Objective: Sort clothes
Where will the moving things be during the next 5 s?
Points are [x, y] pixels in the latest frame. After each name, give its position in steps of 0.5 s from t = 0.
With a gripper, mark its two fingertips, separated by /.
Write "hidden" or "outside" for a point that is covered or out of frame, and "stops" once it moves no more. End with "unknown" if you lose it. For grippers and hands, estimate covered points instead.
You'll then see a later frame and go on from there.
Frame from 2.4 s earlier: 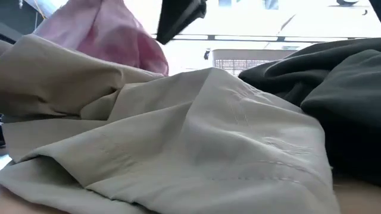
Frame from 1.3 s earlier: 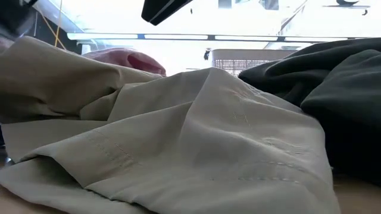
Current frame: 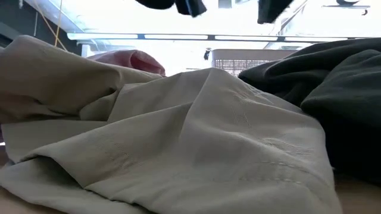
pink linen garment: [100, 101] [100, 101] [100, 101] [100, 101] [100, 101] [100, 101] [100, 101] [100, 101] [100, 102] [100, 105] [99, 109]
beige garment: [161, 138] [161, 138] [161, 138] [161, 138] [161, 138] [161, 138] [161, 138] [161, 138] [172, 143] [166, 84] [162, 12]
small dark teal garment: [158, 1] [218, 16] [238, 42] hidden hidden hidden hidden hidden hidden hidden hidden
left gripper: outside outside [232, 25]/[202, 42] outside outside [99, 29]/[96, 30] [109, 52]/[106, 56] [110, 55]/[107, 58] [110, 56]/[107, 60] [111, 59]/[108, 63] [113, 61]/[110, 66]
right gripper: [259, 23]/[271, 23] [262, 14]/[275, 15] [256, 11]/[268, 12] outside outside outside [200, 25]/[209, 27] [155, 68]/[164, 76] [174, 110]/[180, 112] [182, 106]/[188, 107] outside

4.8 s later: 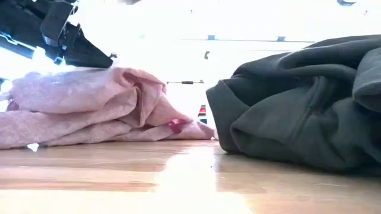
pink linen garment: [99, 109] [99, 109] [99, 109] [99, 109] [99, 109] [99, 109] [99, 109] [98, 115] [100, 116] [104, 113] [92, 122]
beige garment: [130, 1] [209, 29] hidden hidden hidden hidden hidden hidden hidden hidden hidden
left gripper: [113, 61]/[110, 66] [113, 62]/[110, 66] [113, 62]/[110, 67] [113, 62]/[110, 67] [113, 62]/[110, 67] [113, 63]/[109, 68] [113, 62]/[109, 68] [102, 104]/[97, 107] [95, 118]/[90, 119] [126, 85]/[119, 89] [117, 58]/[113, 63]
right gripper: outside outside [263, 65]/[268, 65] [269, 75]/[278, 75] [260, 48]/[266, 48] [229, 7]/[233, 8] [281, 52]/[287, 52] [231, 27]/[261, 34] [201, 21]/[247, 30] [141, 32]/[152, 50] [138, 110]/[161, 122]

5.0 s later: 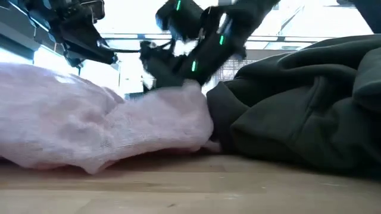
pink linen garment: [92, 122] [92, 122] [154, 60] hidden hidden hidden hidden hidden hidden hidden hidden
white perforated basket: [280, 95] [280, 95] [280, 95] [279, 95] [279, 95] [279, 95] [285, 94] [291, 92] [291, 92] [286, 92] [280, 93]
left gripper: [117, 58]/[113, 63] [104, 70]/[100, 74] [100, 71]/[97, 76] stops
right gripper: [138, 110]/[161, 122] [145, 120]/[153, 123] [191, 29]/[197, 31] [217, 26]/[223, 28] [235, 51]/[241, 51] [252, 75]/[258, 75] [258, 75]/[266, 75] [262, 71]/[270, 71] [266, 73]/[275, 73] [253, 89]/[261, 89] [248, 88]/[257, 88]

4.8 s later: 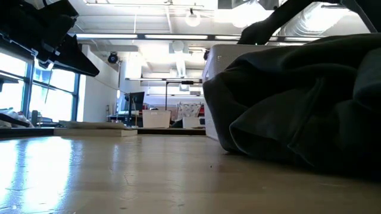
dark green sweatshirt: [306, 104] [306, 104] [306, 104] [306, 104] [306, 104] [306, 104] [306, 104] [306, 104] [306, 104] [306, 104] [299, 110]
right gripper: [247, 95]/[255, 95] [250, 76]/[258, 76] [252, 75]/[261, 75] [254, 74]/[263, 74] [255, 71]/[264, 72] [247, 66]/[258, 68] outside outside outside [348, 68]/[369, 71] [341, 84]/[358, 86]

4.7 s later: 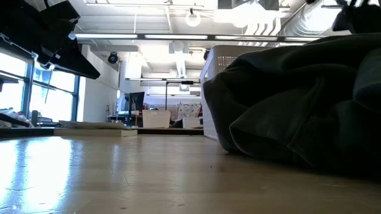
dark green sweatshirt: [306, 104] [294, 114] [282, 124] [263, 98] [241, 63] [220, 28] [246, 28] [270, 54] [275, 71] stops
right gripper: [348, 68]/[369, 71] [336, 94]/[351, 96] [324, 120]/[332, 121] outside outside outside outside [271, 34]/[277, 34] [274, 71]/[280, 71] [269, 72]/[279, 72] [232, 46]/[240, 50]

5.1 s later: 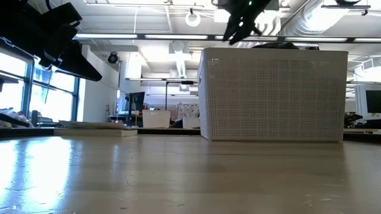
white perforated basket: [273, 95] [282, 94] stops
left gripper: [102, 77]/[99, 81] [102, 77]/[99, 81] [102, 78]/[99, 82] [102, 78]/[98, 82] [102, 78]/[98, 82] [103, 47]/[99, 53] [95, 7]/[93, 15] [86, 16]/[84, 23] [94, 35]/[92, 40] [106, 42]/[105, 47] [98, 49]/[96, 54]
right gripper: [223, 40]/[231, 45] [253, 73]/[261, 74] [270, 78]/[278, 79] [279, 64]/[286, 67] [269, 65]/[276, 68] [261, 36]/[268, 42] outside [322, 15]/[328, 33] [326, 13]/[332, 59] [325, 14]/[329, 64] [325, 30]/[326, 74]

